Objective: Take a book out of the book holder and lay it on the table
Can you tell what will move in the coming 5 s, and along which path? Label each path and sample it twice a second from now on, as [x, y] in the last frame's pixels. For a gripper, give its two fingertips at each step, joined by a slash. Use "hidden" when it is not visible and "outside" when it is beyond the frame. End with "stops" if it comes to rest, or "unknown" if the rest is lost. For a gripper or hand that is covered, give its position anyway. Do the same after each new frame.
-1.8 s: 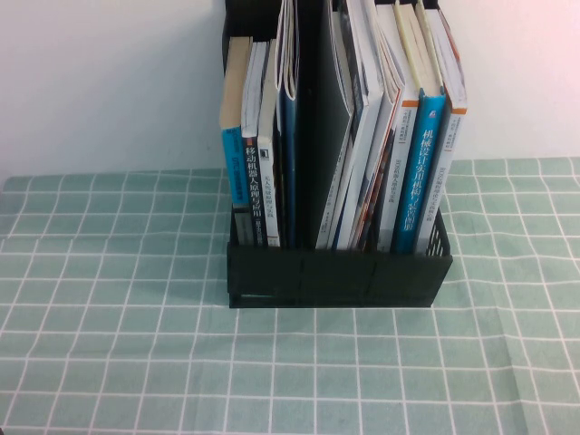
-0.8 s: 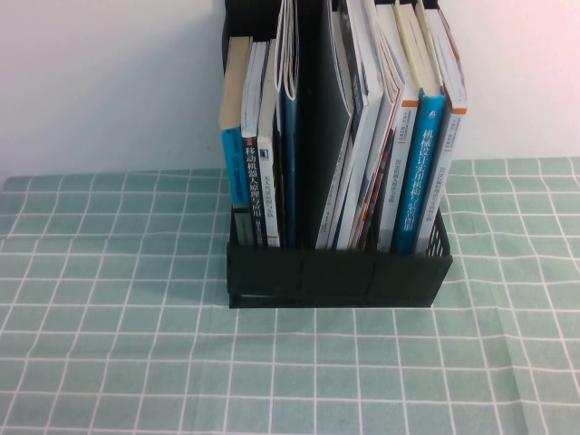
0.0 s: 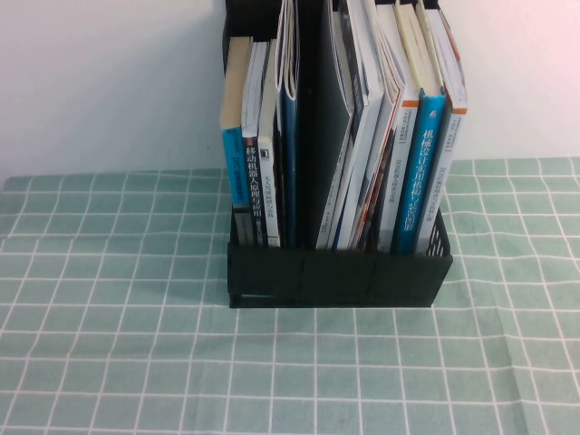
white and orange ROS2 book: [440, 129] [440, 129] [440, 129] [440, 129] [440, 129] [440, 129] [440, 129] [438, 129] [430, 129] stops
robot's left gripper: outside outside outside [182, 151]/[182, 151] [461, 158]/[462, 158] [518, 160]/[518, 160] [495, 125]/[495, 125] [477, 123]/[477, 123] [454, 126]/[454, 126] stops
robot's right gripper: outside outside outside outside outside outside outside [570, 225]/[570, 225] [484, 272]/[508, 253] [578, 229]/outside [463, 161]/[487, 145]

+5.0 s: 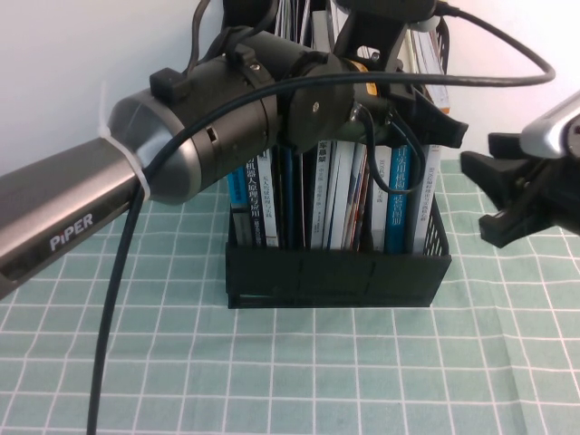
white and orange ROS2 book: [428, 129] [428, 129] [440, 129] [439, 129] [460, 120] [507, 95] [443, 141] [378, 188] [313, 234] [315, 259] [318, 285]
robot's left gripper: [452, 128]/[452, 128] [454, 127]/[454, 127] [459, 126]/[459, 126] [459, 126]/[459, 126] [475, 127]/[475, 127] [387, 143]/[387, 143] [224, 79]/[224, 79] [105, 189]/[105, 189] [158, 317]/[158, 317] [162, 321]/[162, 321] [163, 320]/[163, 320]
robot's right gripper: [463, 161]/[487, 145] [427, 164]/[461, 148] [437, 162]/[466, 150] [421, 183]/[442, 174] [457, 138]/[467, 135] [518, 21]/[533, 14] outside [380, 61]/[388, 37] [305, 198]/[308, 181] [302, 238]/[303, 224] [295, 260]/[296, 247]

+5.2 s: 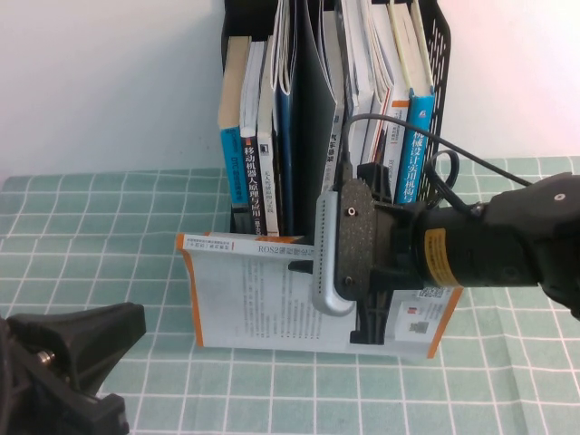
white and orange ROS2 book: [319, 295] [339, 309] [359, 322] [341, 302] [341, 289] [343, 278] [343, 316] [342, 343] [340, 365] [337, 391] [337, 391]
robot's left gripper: [163, 320]/[163, 320] [164, 319]/[164, 319] [169, 323]/[169, 323] [167, 320]/[167, 320] [166, 319]/[166, 319] [166, 318]/[166, 318] [165, 317]/[166, 317] [167, 314]/[168, 314] [168, 313]/[168, 313] [171, 308]/[171, 308] [161, 294]/[161, 294]
robot's right gripper: [294, 261]/[295, 248] [294, 216]/[297, 200] [338, 281]/[339, 266] [316, 270]/[316, 257] [318, 258]/[318, 246] [321, 248]/[321, 236] [298, 287]/[299, 274] [314, 369]/[314, 357] [285, 413]/[286, 357] [328, 124]/[329, 121] outside

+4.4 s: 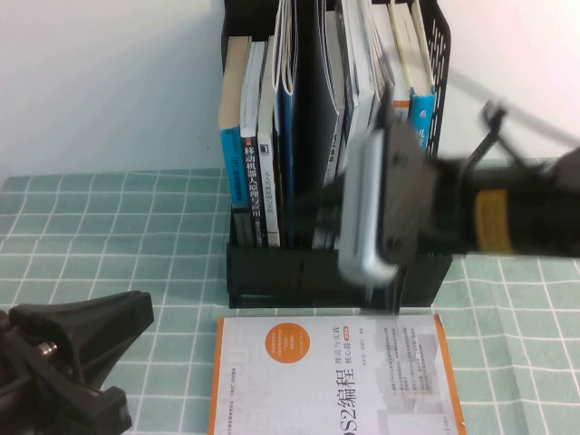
robot's left gripper: [171, 309]/[171, 309] [165, 299]/[165, 299] [156, 284]/[156, 284] [161, 274]/[161, 274] [161, 274]/[161, 274] [29, 279]/[29, 279] outside outside stops
robot's right gripper: [284, 221]/[285, 211] outside outside outside outside outside outside outside outside outside outside

